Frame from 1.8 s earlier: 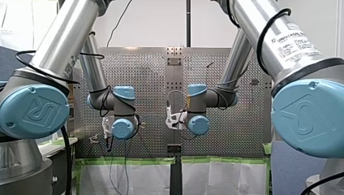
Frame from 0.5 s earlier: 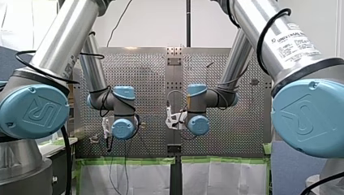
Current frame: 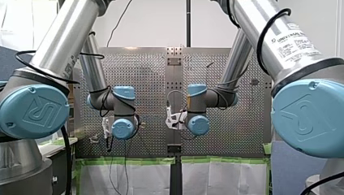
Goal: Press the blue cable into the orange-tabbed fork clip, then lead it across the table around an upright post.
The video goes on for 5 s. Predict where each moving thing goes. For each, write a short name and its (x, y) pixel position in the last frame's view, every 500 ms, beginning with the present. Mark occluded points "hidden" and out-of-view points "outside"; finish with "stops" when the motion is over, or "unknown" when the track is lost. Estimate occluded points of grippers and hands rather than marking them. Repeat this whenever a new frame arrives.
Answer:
robot's left gripper: (135, 119) (135, 119) (135, 119) (135, 119) (135, 119) (135, 124) (135, 125) (135, 125) (136, 126) (137, 132) (132, 135)
robot's right gripper: (184, 115) (184, 115) (184, 115) (184, 115) (184, 115) (184, 115) (184, 115) (192, 132) (194, 133) (189, 114) (177, 120)

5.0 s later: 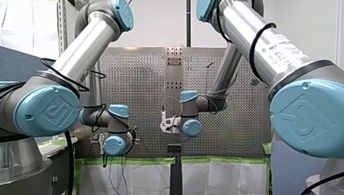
blue cable: (122, 159) (119, 159) (117, 158) (115, 158) (115, 157) (116, 158) (116, 158) (117, 157) (118, 156) (117, 156) (121, 157)
robot's left gripper: (132, 135) (128, 136) (123, 137) (118, 132) (119, 131) (119, 135) (121, 133) (123, 129) (122, 127) (119, 130) (118, 140)
robot's right gripper: (177, 121) (175, 130) (176, 138) (177, 145) (176, 140) (178, 139) (179, 138) (181, 132) (183, 131) stops

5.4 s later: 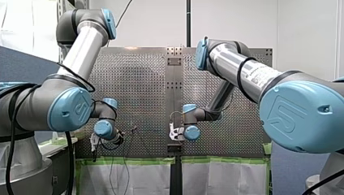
robot's left gripper: (120, 140) (127, 135) (130, 126) (127, 129) (126, 134) (124, 134) (129, 134) (134, 134) (140, 128) (140, 133) (142, 131)

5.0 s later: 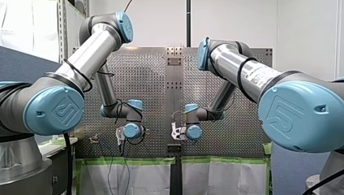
blue cable: (126, 157) (126, 157) (127, 157) (127, 157) (128, 156) (130, 154) (131, 150) (131, 146) (132, 141) (133, 136) (134, 131)
robot's left gripper: (142, 131) (142, 129) (142, 129) (141, 128) (143, 128) (149, 121) (153, 108) (156, 97) (158, 87) (157, 79) (160, 73)
robot's right gripper: (187, 132) (187, 132) (187, 132) (187, 132) (187, 132) (188, 125) (187, 115) (187, 104) (188, 89) (187, 72) (189, 54)

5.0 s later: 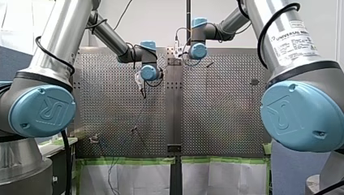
blue cable: (134, 131) (137, 127) (138, 124) (139, 122) (141, 121) (142, 122) (144, 122) (146, 121) (147, 122) (148, 121) (150, 119)
robot's left gripper: (160, 73) (165, 65) (171, 54) (175, 43) (180, 47) (186, 50) (189, 56) (189, 57) (191, 70) stops
robot's right gripper: (189, 54) (196, 42) (202, 42) (207, 43) (214, 43) (221, 44) (228, 49) (232, 61) (230, 73) (230, 79) (232, 86)

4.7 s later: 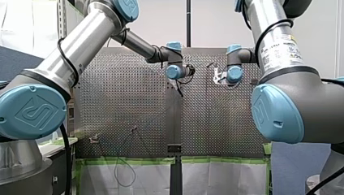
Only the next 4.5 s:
blue cable: (149, 121) (152, 118) (154, 116) (158, 114) (164, 110) (165, 110) (169, 108) (171, 107) (173, 107) (175, 107)
robot's right gripper: (231, 82) (234, 89) (236, 95) (238, 109) (241, 129) (244, 133) (253, 141) (254, 148) (254, 150) (262, 150)

